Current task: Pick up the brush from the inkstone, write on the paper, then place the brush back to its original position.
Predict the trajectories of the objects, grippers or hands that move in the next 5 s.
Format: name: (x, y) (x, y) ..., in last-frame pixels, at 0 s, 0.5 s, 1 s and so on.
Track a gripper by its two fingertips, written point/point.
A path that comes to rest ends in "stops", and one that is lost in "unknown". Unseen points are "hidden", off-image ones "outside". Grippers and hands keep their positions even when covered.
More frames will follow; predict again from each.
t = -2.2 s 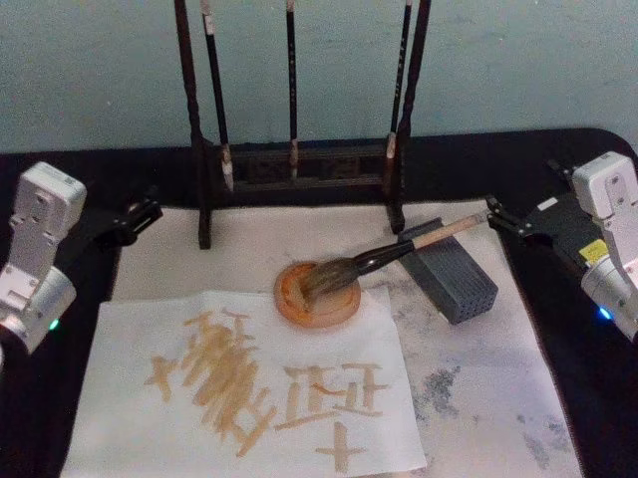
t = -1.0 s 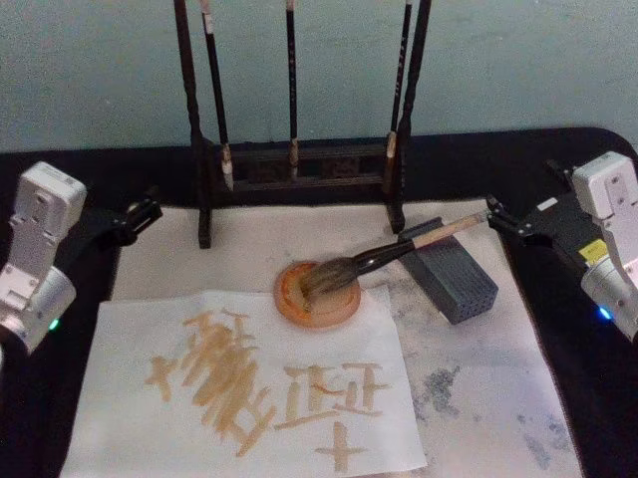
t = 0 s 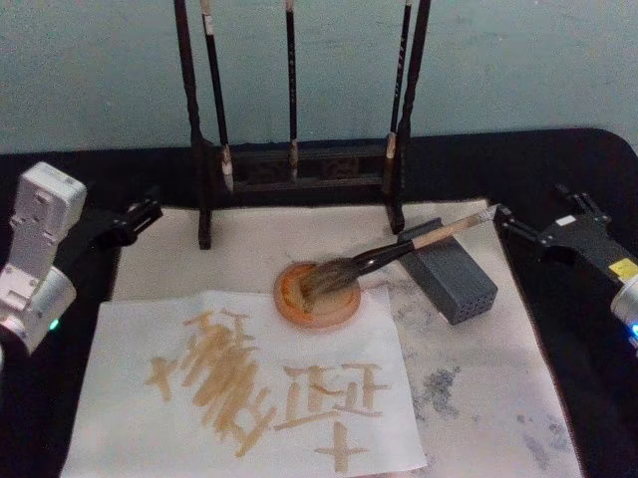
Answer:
robot's right gripper: (501, 214)/(555, 194) (503, 223)/(544, 222) (501, 226)/(527, 243) (489, 219)/(506, 243) (482, 210)/(494, 237) (478, 208)/(487, 236) (478, 206)/(486, 236) (478, 204)/(486, 234) (478, 204)/(486, 234) (480, 213)/(483, 226) (482, 218)/(484, 223)

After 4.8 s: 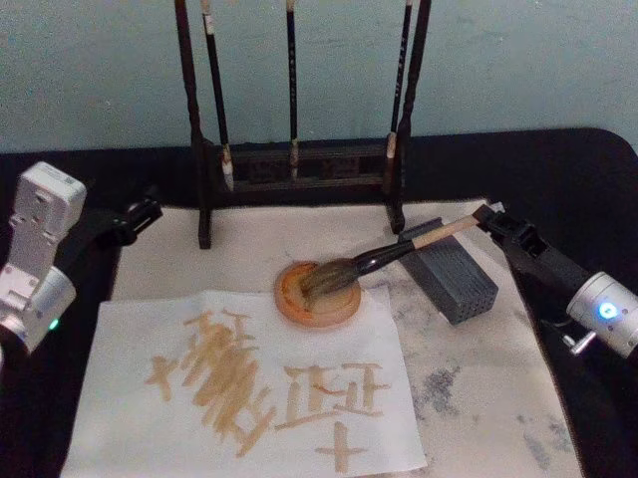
large calligraphy brush: (396, 252) (396, 252) (396, 252) (398, 249) (396, 239) (378, 235) (354, 254) (309, 297) (300, 316) (325, 312) (369, 302)
robot's right gripper: (482, 218)/(484, 223) (482, 218)/(484, 223) (482, 218)/(484, 223) (486, 216)/(487, 222) (485, 189)/(487, 194) (460, 172)/(464, 175) (417, 186)/(423, 185) (364, 223)/(370, 219) (347, 247)/(354, 242) (378, 247)/(385, 244) (429, 239)/(435, 235)

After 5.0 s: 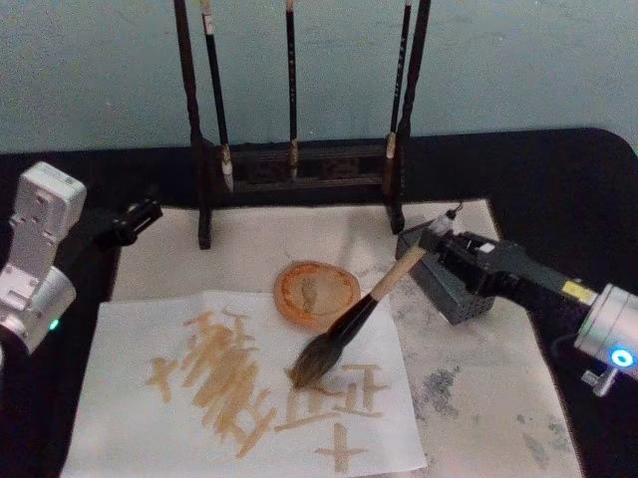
large calligraphy brush: (369, 302) (335, 295) (316, 288) (354, 281) (392, 275) (330, 264) (319, 303) (363, 298) (388, 276) (382, 246) (395, 222)
robot's right gripper: (429, 239)/(435, 235) (395, 203)/(401, 199) (367, 222)/(374, 219) (410, 230)/(416, 228) (459, 211)/(465, 209) (396, 194)/(402, 191) (374, 232)/(380, 230) (425, 235)/(431, 234) (469, 216)/(475, 215) (452, 164)/(456, 164) (472, 147)/(476, 149)

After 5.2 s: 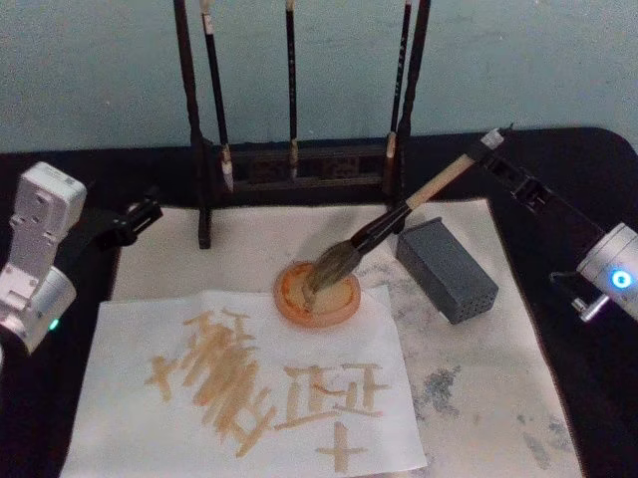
large calligraphy brush: (401, 212) (406, 224) (409, 232) (409, 238) (407, 240) (406, 242) (402, 245) (399, 247) stops
robot's right gripper: (478, 152)/(481, 155) (486, 168)/(488, 172) (488, 180)/(490, 185) (490, 195)/(493, 200) (490, 204)/(492, 209) (490, 207)/(492, 212) (489, 206)/(493, 214) (487, 198)/(498, 219) (488, 202)/(506, 227) (490, 220)/(521, 236) (453, 238)/(501, 225)

